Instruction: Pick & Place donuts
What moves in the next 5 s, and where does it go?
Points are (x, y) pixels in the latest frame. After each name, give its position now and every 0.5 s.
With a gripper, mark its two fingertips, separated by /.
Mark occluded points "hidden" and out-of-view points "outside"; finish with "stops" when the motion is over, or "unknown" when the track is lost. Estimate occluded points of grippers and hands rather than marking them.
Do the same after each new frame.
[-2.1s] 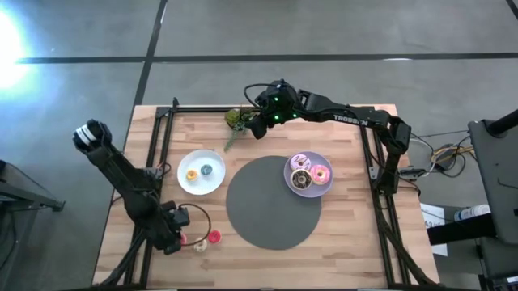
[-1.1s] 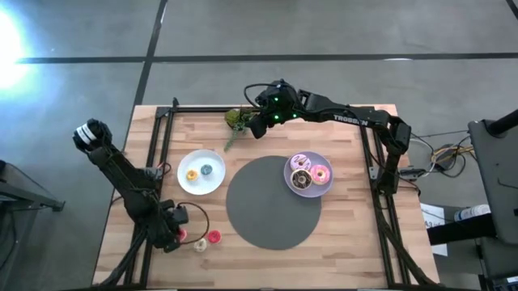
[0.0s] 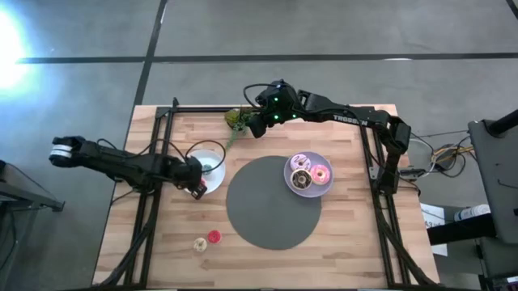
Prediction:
small cream donut: (200, 244) (200, 244) (200, 244) (200, 240) (198, 227) (197, 214) hidden hidden hidden hidden hidden
robot's left gripper: (201, 182)/(202, 183) (196, 181)/(199, 185) (198, 220)/(198, 226) (202, 238)/(202, 244) (201, 239)/(201, 244) (197, 235)/(197, 235) (193, 177)/(193, 177) (192, 161)/(192, 161) (194, 159)/(194, 159) (192, 155)/(197, 157) (208, 198)/(208, 203)

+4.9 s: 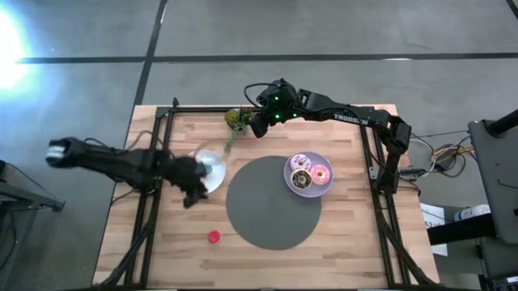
small red donut: (214, 236) (214, 236) (213, 236) (212, 235) (211, 197) (212, 176) stops
robot's left gripper: (208, 191)/(208, 196) (215, 224)/(214, 230) (217, 229)/(216, 236) (216, 236)/(216, 238) (215, 189)/(215, 189) (214, 178)/(214, 178) (213, 174)/(215, 176) (208, 165)/(210, 168) (209, 160)/(210, 162) (195, 148)/(196, 150) (200, 155)/(200, 158)
robot's right gripper: (248, 123)/(252, 120) (248, 123)/(252, 120) (250, 125)/(253, 122) (250, 125)/(253, 122) (250, 124)/(253, 121) (251, 123)/(254, 120) (251, 123)/(254, 120) (251, 123)/(254, 120) (267, 134)/(269, 130) (305, 131)/(307, 128) (319, 145)/(319, 142)

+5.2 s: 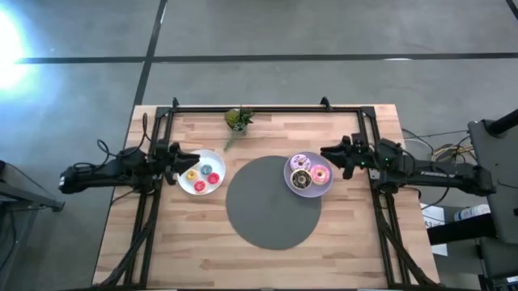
robot's left gripper: (200, 157)/(200, 160) (200, 157)/(200, 159) (201, 160)/(201, 162) (202, 157)/(202, 159) (202, 157)/(202, 159) (202, 158)/(202, 160) (203, 163)/(202, 165) (203, 166)/(203, 170) stops
robot's right gripper: (320, 152)/(320, 148) (319, 161)/(319, 158) (320, 163)/(321, 160) (330, 159)/(329, 156) (331, 174)/(329, 170) stops

